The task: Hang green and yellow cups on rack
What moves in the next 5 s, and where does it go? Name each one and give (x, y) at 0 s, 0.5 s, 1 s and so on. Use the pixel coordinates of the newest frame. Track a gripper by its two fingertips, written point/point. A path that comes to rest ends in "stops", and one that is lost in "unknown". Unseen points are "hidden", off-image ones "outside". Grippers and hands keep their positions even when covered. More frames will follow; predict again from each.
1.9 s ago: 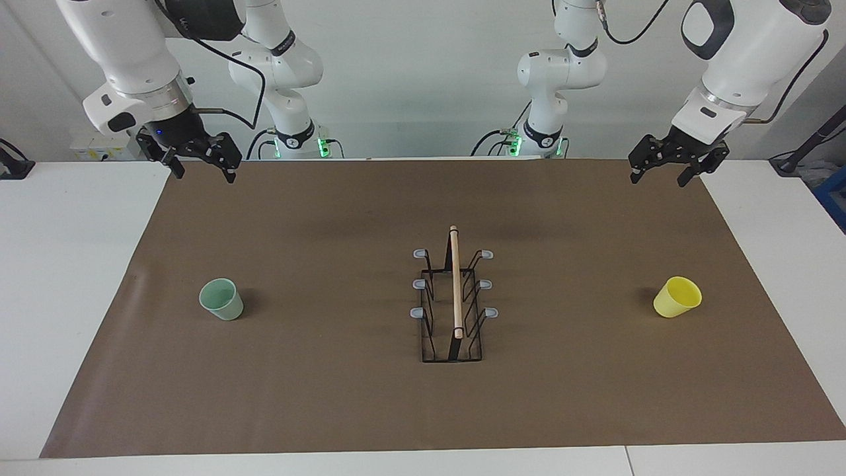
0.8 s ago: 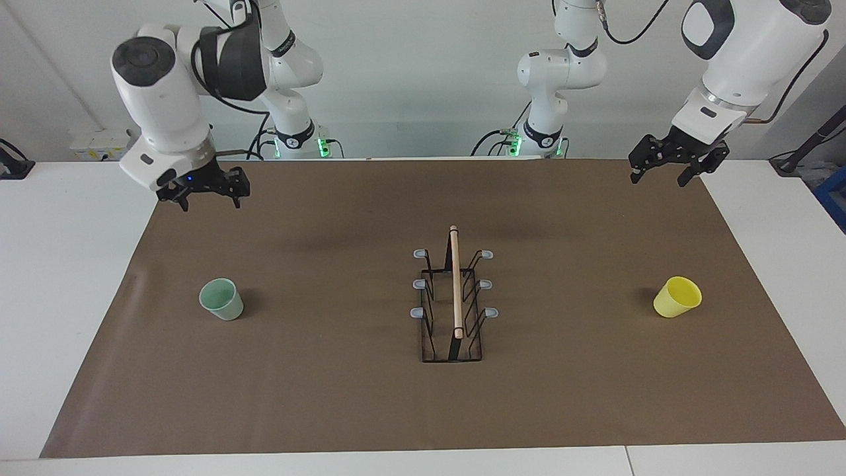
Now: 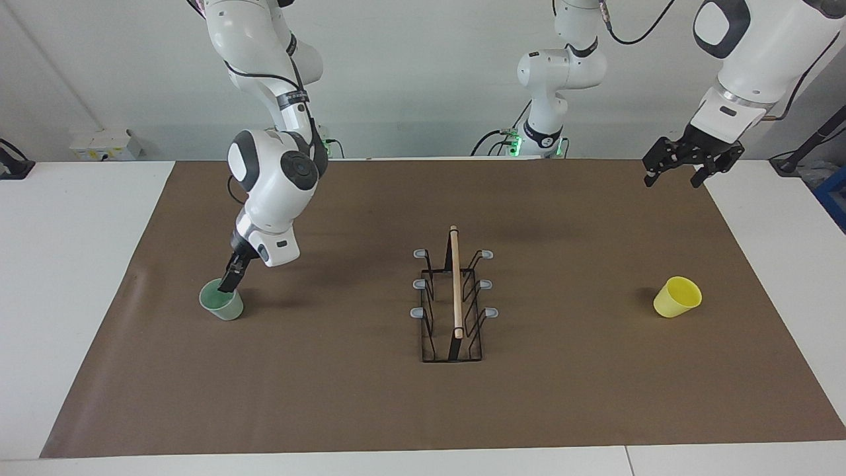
green cup: (221, 299) (221, 299) (221, 299) (219, 298) (217, 298) (214, 298) (214, 295) (215, 273) (235, 265) (267, 264) (296, 254)
robot's left gripper: (649, 182)/(692, 183) (700, 227)/(741, 222) (740, 279)/(775, 267) (751, 301)/(763, 281) (742, 301)/(725, 273) (729, 299)/(698, 270) (703, 298)/(670, 273) (691, 306)/(657, 283) (686, 312)/(651, 290) (684, 314)/(648, 292) (679, 317)/(643, 295)
robot's right gripper: (222, 288)/(236, 258) (242, 303)/(233, 270) (241, 308)/(235, 275) (234, 311)/(231, 280) (221, 317)/(218, 286) (218, 320)/(215, 292) (216, 317)/(217, 296) (212, 291)/(227, 271) (232, 282)/(253, 263) (260, 281)/(284, 262) (287, 271)/(313, 251)

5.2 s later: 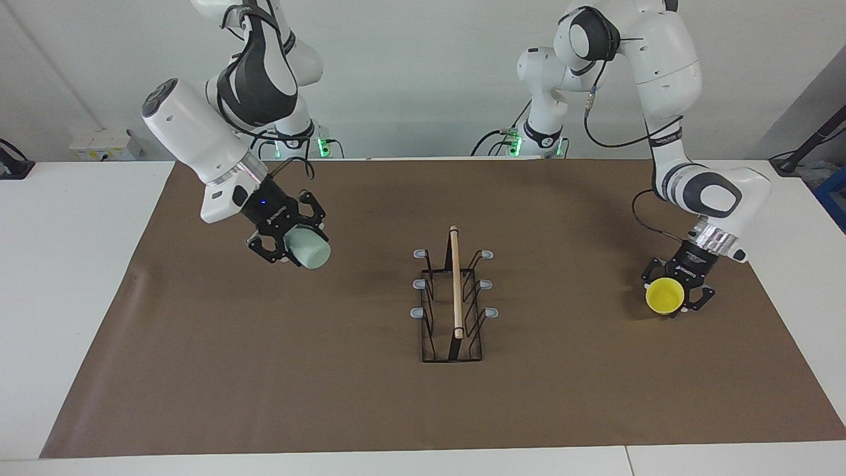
green cup: (307, 247) (321, 235) (328, 227) (359, 222) (385, 226) (401, 233) (415, 231) (418, 236) (421, 237) (426, 238) (429, 244)
yellow cup: (666, 296) (685, 292) (706, 284) (730, 279) (717, 273) (680, 268) (634, 262) (589, 257) (563, 245) (525, 226) (516, 225)
robot's left gripper: (673, 317)/(647, 301) (694, 317)/(666, 301) (722, 310)/(694, 293) (758, 306)/(729, 289) (744, 300)/(723, 281) (704, 296)/(696, 275) (649, 288)/(653, 270) (602, 281)/(615, 266) (569, 262)/(589, 252) (527, 240)/(548, 232) (520, 237)/(543, 231)
robot's right gripper: (299, 264)/(324, 242) (317, 254)/(339, 228) (328, 247)/(349, 220) (356, 243)/(377, 217) (391, 245)/(412, 221) (400, 251)/(421, 228) (413, 248)/(434, 225) (414, 250)/(436, 228) (416, 254)/(437, 233) (424, 252)/(444, 231) (426, 259)/(445, 238)

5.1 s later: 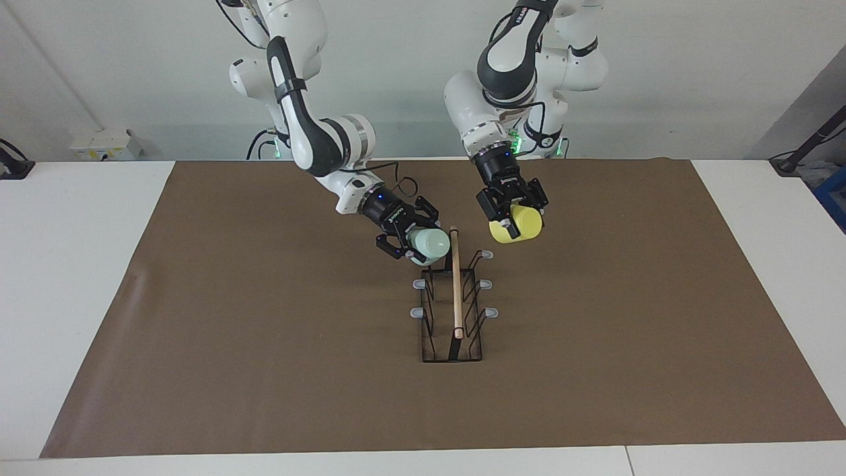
green cup: (430, 245) (427, 247) (423, 260) stops
yellow cup: (516, 225) (505, 238) (492, 250) (486, 253) (480, 262) stops
robot's left gripper: (519, 238)/(542, 231) (508, 250)/(529, 243) (495, 262)/(516, 255) (491, 264)/(511, 258) (483, 264)/(504, 258) (478, 256)/(507, 250) (505, 253)/(536, 242) (556, 274)/(593, 258) (603, 279)/(645, 264) (621, 272)/(670, 264) (640, 241)/(689, 242)
robot's right gripper: (426, 259)/(445, 239) (424, 262)/(446, 238) (413, 267)/(440, 238) (378, 272)/(411, 245) (333, 275)/(371, 249) (281, 266)/(322, 241) (240, 262)/(281, 236) (197, 265)/(235, 237) (174, 262)/(216, 239) (214, 244)/(256, 227) (215, 184)/(264, 180)

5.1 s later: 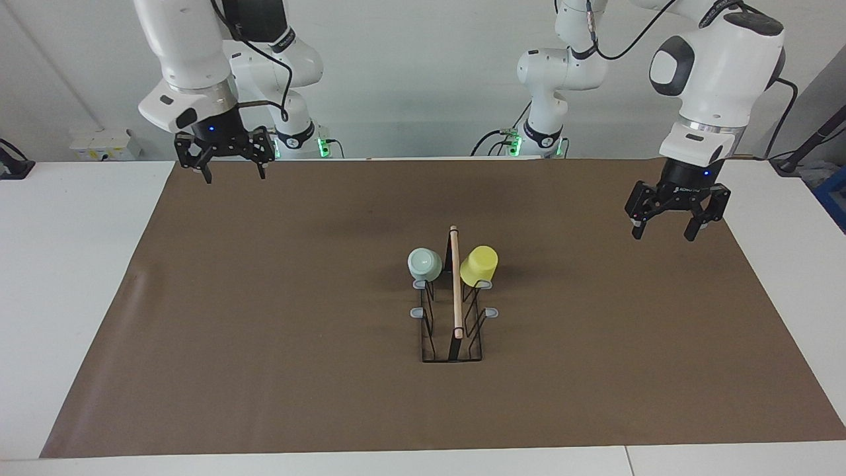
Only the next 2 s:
robot's left gripper: (640, 237)/(688, 238) (642, 192)/(691, 195) (635, 179)/(683, 184) (629, 176)/(675, 180) (630, 175)/(676, 178)
robot's right gripper: (211, 180)/(260, 176) (183, 167)/(232, 165) (179, 171)/(227, 170) stops

